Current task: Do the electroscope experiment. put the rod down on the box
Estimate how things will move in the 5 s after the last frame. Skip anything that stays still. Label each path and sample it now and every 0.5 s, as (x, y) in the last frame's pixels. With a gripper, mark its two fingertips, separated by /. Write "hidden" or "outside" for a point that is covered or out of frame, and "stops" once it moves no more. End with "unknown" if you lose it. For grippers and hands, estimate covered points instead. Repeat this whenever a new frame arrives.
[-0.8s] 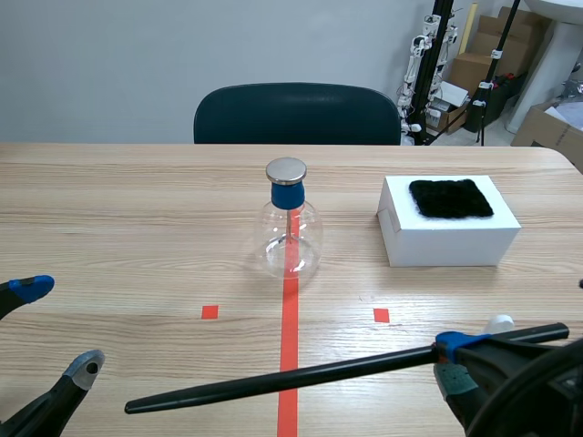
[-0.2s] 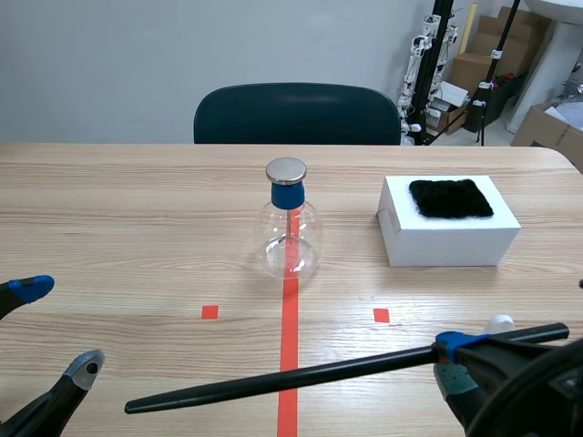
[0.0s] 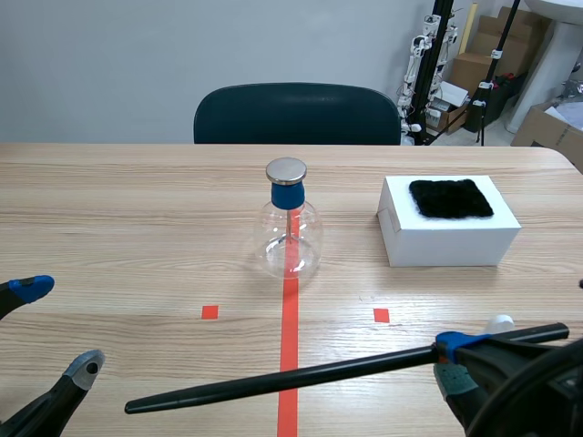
black rod with red band: (350, 369) (384, 330) (410, 287) (411, 271) (409, 292) (410, 328) (381, 330) (383, 346) (381, 346) stops
robot's right gripper: (442, 376)/(442, 362) (453, 372)/(453, 358) (487, 315)/(487, 303) (471, 256)/(470, 245) (457, 311)/(455, 300) (468, 339)/(466, 328) (444, 343)/(442, 333) (441, 356)/(438, 346) (434, 368)/(432, 358) (429, 367)/(424, 343) (428, 407)/(414, 320)

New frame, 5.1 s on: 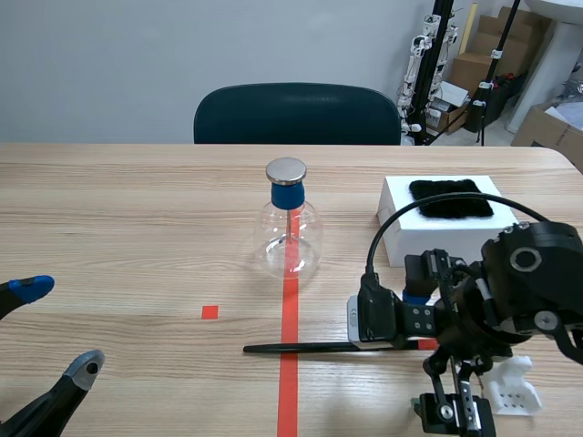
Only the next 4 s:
robot's right gripper: (421, 403)/(412, 317) (396, 375)/(395, 289) (337, 364)/(346, 268) (332, 360)/(342, 261) stops

